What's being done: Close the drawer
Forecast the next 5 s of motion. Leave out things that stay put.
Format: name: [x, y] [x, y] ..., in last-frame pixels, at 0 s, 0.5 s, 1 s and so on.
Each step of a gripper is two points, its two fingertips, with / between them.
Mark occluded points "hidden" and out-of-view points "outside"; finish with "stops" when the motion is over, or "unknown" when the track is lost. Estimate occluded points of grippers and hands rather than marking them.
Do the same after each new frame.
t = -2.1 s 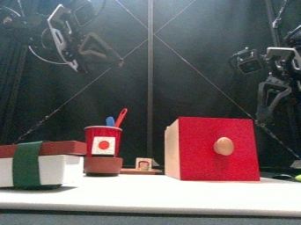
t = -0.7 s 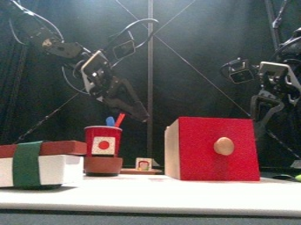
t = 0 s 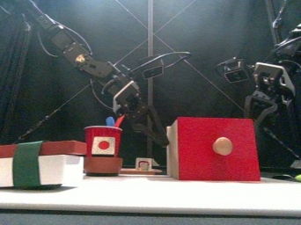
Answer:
robot's left gripper: [155, 130]/[155, 129] [162, 130]/[163, 130] [162, 131]/[163, 130] [163, 130]/[163, 129] [163, 130]/[164, 129] [163, 130]/[164, 129] [164, 128]/[165, 127] [165, 122]/[165, 121] [164, 123]/[165, 122] [164, 123]/[165, 122] [161, 127]/[162, 127]
robot's right gripper: [245, 130]/[247, 132] [241, 134]/[243, 136] [235, 133]/[237, 135] [234, 133]/[236, 135] [231, 132]/[233, 134] [234, 133]/[236, 135] [237, 133]/[239, 135] [235, 132]/[237, 134] [232, 130]/[234, 132] [234, 132]/[236, 134] [241, 137]/[243, 139]

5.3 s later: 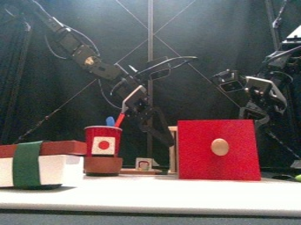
red drawer with wooden knob: [214, 150] [211, 150] [208, 150] [206, 150] [209, 150] [210, 150] [203, 151] stops
robot's left gripper: [162, 131]/[162, 130] [164, 128]/[165, 127] [165, 124]/[165, 123] [165, 124]/[165, 123] [165, 124]/[165, 124] [163, 126]/[164, 126] [162, 127]/[162, 127] [157, 130]/[157, 130] [152, 110]/[152, 110] [173, 99]/[175, 100] [177, 120]/[180, 120]
robot's right gripper: [241, 140]/[244, 142] [234, 135]/[236, 137] [235, 134]/[236, 136] [233, 134]/[235, 136] [229, 135]/[231, 137] [231, 135]/[233, 137] [231, 135]/[233, 137] [236, 132]/[238, 134] [260, 119]/[261, 122] [264, 116]/[264, 121] [248, 117]/[249, 121]

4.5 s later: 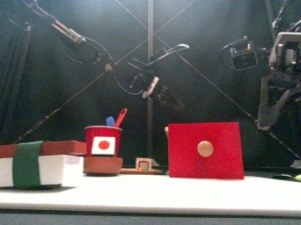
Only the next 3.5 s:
robot's left gripper: [173, 99]/[175, 100] [177, 120]/[180, 120] [171, 131]/[174, 132] [170, 134]/[172, 134] [171, 134]/[174, 134] [171, 133]/[174, 134] [167, 106]/[169, 105] [148, 55]/[149, 50]
robot's right gripper: [264, 116]/[264, 121] [248, 117]/[249, 121] [218, 135]/[220, 138] [205, 146]/[207, 146] [212, 144]/[215, 144] [207, 139]/[210, 139] [222, 112]/[224, 115] [231, 78]/[232, 82]

